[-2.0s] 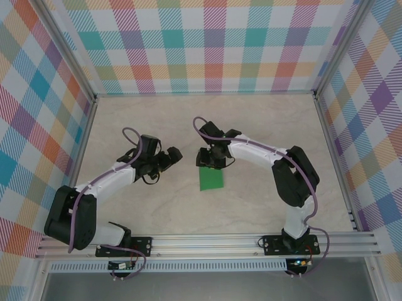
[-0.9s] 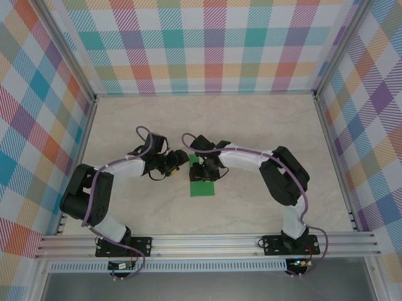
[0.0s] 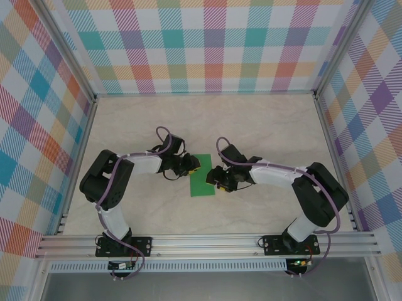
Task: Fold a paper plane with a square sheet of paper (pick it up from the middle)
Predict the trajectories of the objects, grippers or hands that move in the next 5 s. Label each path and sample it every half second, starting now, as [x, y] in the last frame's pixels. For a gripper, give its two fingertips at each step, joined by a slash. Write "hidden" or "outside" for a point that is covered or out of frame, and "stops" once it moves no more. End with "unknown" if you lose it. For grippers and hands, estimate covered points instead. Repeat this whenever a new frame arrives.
robot's right gripper: [208, 183]/[217, 187] [207, 185]/[217, 189] [204, 185]/[212, 189] [207, 187]/[213, 190] [209, 187]/[210, 187] [202, 181]/[202, 181] [199, 180]/[199, 180] [196, 180]/[197, 180] stops

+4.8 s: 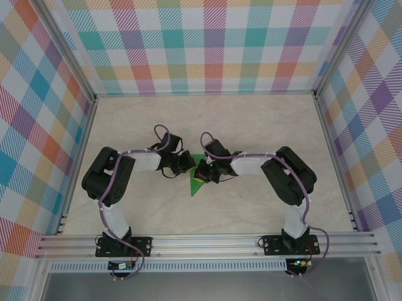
robot's left gripper: [194, 166]/[195, 166] [194, 166]/[194, 166] [194, 166]/[194, 166] [194, 166]/[194, 166] [194, 166]/[194, 166] [194, 166]/[194, 166] [179, 159]/[181, 157] [177, 170]/[178, 168] [185, 177]/[185, 176] [194, 185]/[194, 185] [195, 191]/[195, 191]

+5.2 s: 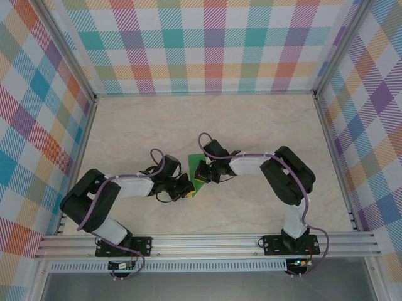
robot's left gripper: [195, 191]/[195, 191] [195, 192]/[195, 192] [192, 197]/[192, 197] [195, 188]/[195, 188] [195, 191]/[195, 191] [194, 192]/[194, 192] [194, 192]/[194, 192] [193, 192]/[193, 192] [193, 193]/[193, 193] [187, 188]/[187, 188] [184, 187]/[184, 187]
robot's right gripper: [196, 179]/[196, 179] [196, 178]/[196, 179] [196, 178]/[196, 178] [196, 178]/[196, 178] [196, 178]/[196, 178] [197, 177]/[198, 177] [198, 182]/[198, 182] [200, 183]/[200, 183] [211, 172]/[211, 172] [208, 167]/[208, 167] [198, 174]/[198, 174]

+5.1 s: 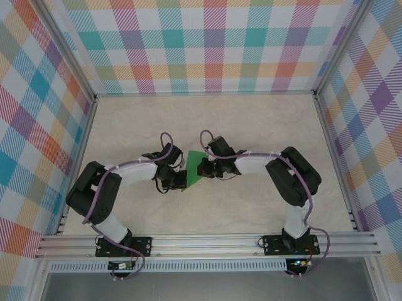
green paper sheet: [195, 167] [195, 167] [195, 167] [196, 167] [196, 167] [196, 167] [199, 168] stops
robot's left gripper: [184, 187]/[184, 187] [187, 180]/[187, 180] [195, 178]/[195, 178] [193, 179]/[193, 179] [189, 183]/[189, 183] [181, 187]/[181, 187] [182, 176]/[184, 175] [197, 176]/[197, 176] stops
robot's right gripper: [198, 173]/[198, 173] [198, 175]/[198, 175] [199, 175]/[199, 175] [199, 174]/[199, 175] [200, 174]/[200, 174] [200, 174]/[200, 174] [203, 175]/[203, 175] [207, 169]/[216, 172] [209, 172]/[218, 177] [209, 174]/[216, 178] [209, 174]/[213, 177]

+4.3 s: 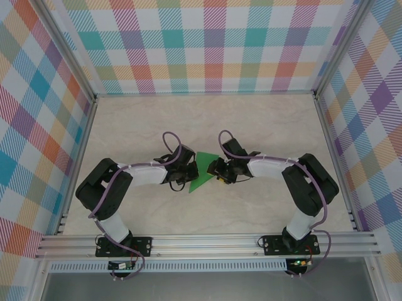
green paper sheet: [203, 169] [203, 169] [202, 168] [202, 168] [202, 169] [201, 169] [202, 167] [210, 162] stops
robot's left gripper: [195, 175]/[195, 175] [195, 174]/[195, 174] [195, 174]/[195, 174] [194, 174]/[194, 174] [194, 174]/[194, 174] [194, 174]/[194, 174] [183, 169]/[188, 167] [180, 165]/[195, 161] [186, 168]/[202, 171] [195, 172]/[204, 178] [198, 170]/[206, 177]
robot's right gripper: [209, 173]/[217, 178] [209, 174]/[214, 177] [204, 172]/[208, 175] [207, 174]/[212, 177] [209, 173]/[212, 176] [207, 173]/[209, 175] [206, 173]/[207, 173] [216, 165]/[216, 165] [212, 164]/[213, 164] stops

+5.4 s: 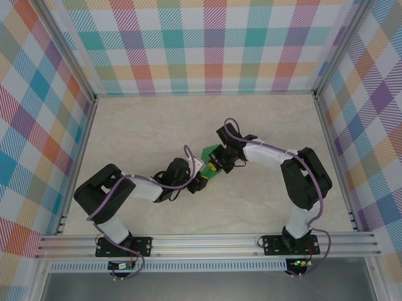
robot's right gripper: [211, 166]/[211, 166] [213, 164]/[216, 168] [213, 167]/[214, 168] [212, 166]/[214, 169] [209, 160]/[217, 169] [210, 160]/[219, 168] [207, 163]/[215, 171] [208, 168]/[211, 172] [207, 169]/[209, 171] [207, 168]/[209, 171] [208, 160]/[218, 168]

